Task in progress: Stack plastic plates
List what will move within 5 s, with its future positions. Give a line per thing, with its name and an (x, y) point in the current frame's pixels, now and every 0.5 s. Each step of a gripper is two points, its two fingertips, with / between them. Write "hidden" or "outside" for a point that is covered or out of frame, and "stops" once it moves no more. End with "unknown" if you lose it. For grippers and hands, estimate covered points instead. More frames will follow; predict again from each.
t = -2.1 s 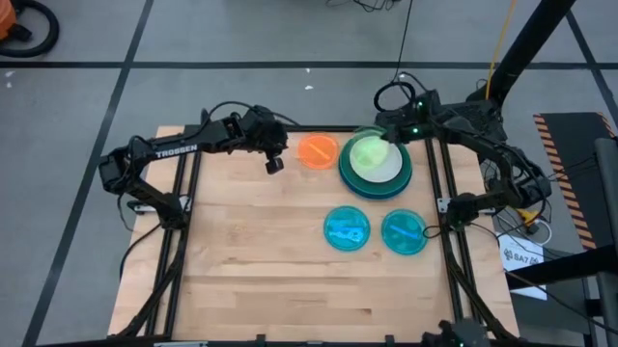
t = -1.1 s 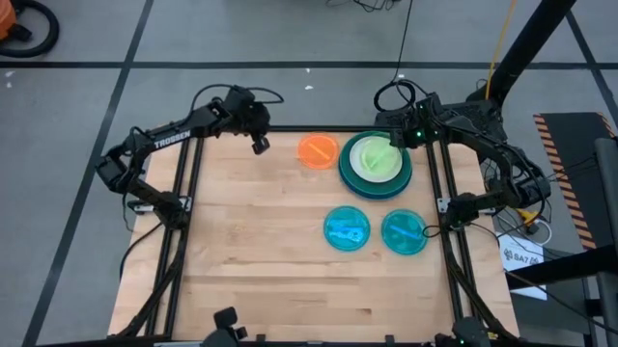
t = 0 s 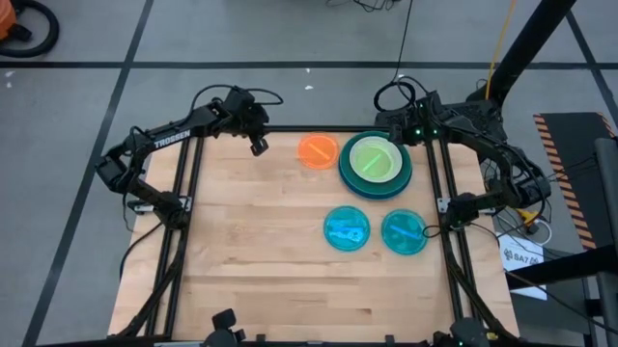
robot's left gripper: (267, 129)/(268, 133) (267, 133)/(268, 137) (265, 136)/(267, 140) (270, 142)/(271, 146) (276, 146)/(277, 150) (284, 156)/(285, 161) (288, 163)/(288, 168) stops
robot's right gripper: (386, 139)/(392, 140) (372, 139)/(377, 139) (365, 138)/(372, 137) (349, 174)/(354, 171) (346, 209)/(351, 204) (341, 241)/(346, 234) (361, 258)/(360, 249) (355, 252)/(355, 244) (352, 251)/(352, 245) (350, 248)/(350, 248) (344, 249)/(344, 249)

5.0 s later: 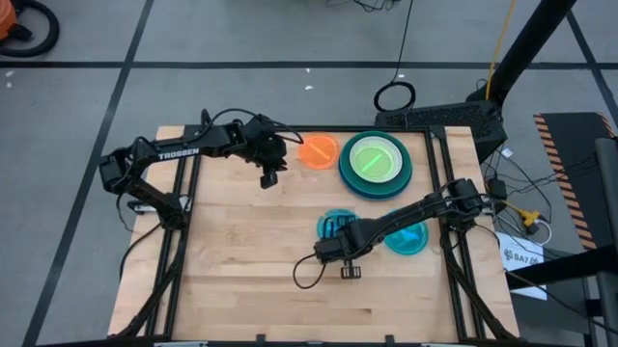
teal translucent plate: (340, 230) (340, 227) (346, 194) (352, 161) (361, 142) (370, 141) (374, 149) (373, 157) stops
robot's left gripper: (286, 164)/(286, 169) (286, 164)/(286, 169) (280, 169)/(280, 175) (276, 178)/(276, 184) (265, 175)/(264, 181) stops
robot's right gripper: (344, 249)/(344, 249) (346, 240)/(346, 240) (357, 212)/(357, 212) (355, 176)/(355, 176) (358, 155)/(358, 155) (367, 155)/(367, 155) (373, 163)/(373, 163) (373, 170)/(373, 170) stops

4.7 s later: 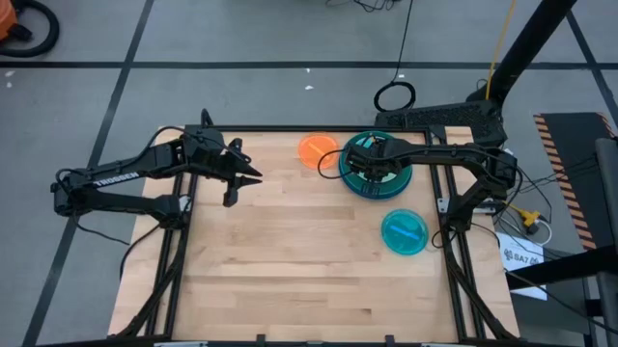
robot's left gripper: (262, 176)/(262, 181) (262, 176)/(262, 181) (262, 176)/(262, 181) (264, 177)/(265, 182) (274, 166)/(276, 170) (290, 155)/(292, 159) (287, 144)/(290, 146) (296, 142)/(299, 143) (295, 140)/(299, 141) (297, 144)/(300, 146) (296, 145)/(299, 146)
robot's right gripper: (371, 171)/(372, 168) (370, 172)/(372, 166) (361, 184)/(364, 179) (345, 203)/(346, 196) (347, 189)/(348, 182) (352, 156)/(354, 150) (356, 149)/(358, 143) (364, 145)/(365, 140) stops

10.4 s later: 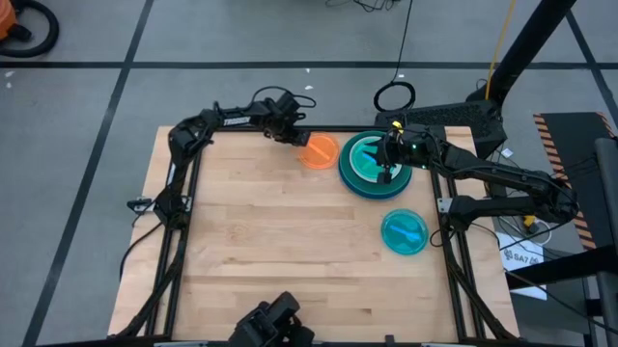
orange translucent plate: (318, 150) (318, 150) (318, 150) (318, 150) (317, 152) (314, 150) (323, 145) (339, 141) (354, 141) (367, 148) (374, 155)
robot's left gripper: (294, 143)/(302, 145) (296, 144)/(304, 147) (298, 146)/(305, 148) (299, 145)/(301, 145) (300, 145)/(300, 145) (297, 138)/(297, 138) (305, 132)/(305, 132) (326, 131)/(326, 131) (333, 131)/(333, 131) (346, 137)/(346, 137) (357, 141)/(357, 141)
robot's right gripper: (363, 150)/(364, 144) (363, 150)/(364, 144) (363, 150)/(364, 144) (363, 150)/(364, 144) (363, 150)/(365, 145) (363, 150)/(365, 145) (370, 153)/(371, 148) (375, 178)/(376, 172) (377, 192)/(377, 186) stops

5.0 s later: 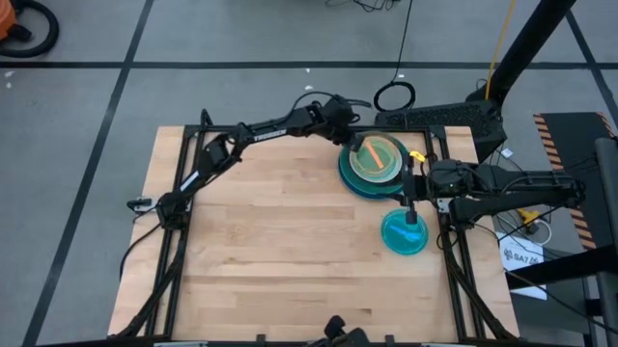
robot's left gripper: (357, 141)/(357, 141) (352, 144)/(352, 144) (351, 142)/(351, 142) (349, 141)/(353, 143) (344, 142)/(346, 146) (333, 155)/(335, 159) (312, 160)/(313, 164) (297, 164)/(299, 169) (295, 132)/(297, 137) (294, 131)/(296, 136) (289, 129)/(291, 135)
robot's right gripper: (378, 193)/(378, 187) (378, 193)/(378, 187) (378, 194)/(378, 187) (379, 194)/(378, 188) (379, 188)/(379, 182) (376, 190)/(377, 184) (363, 193)/(365, 189) (391, 228)/(394, 225) (407, 218)/(412, 214) (404, 217)/(408, 209) (401, 212)/(403, 204)

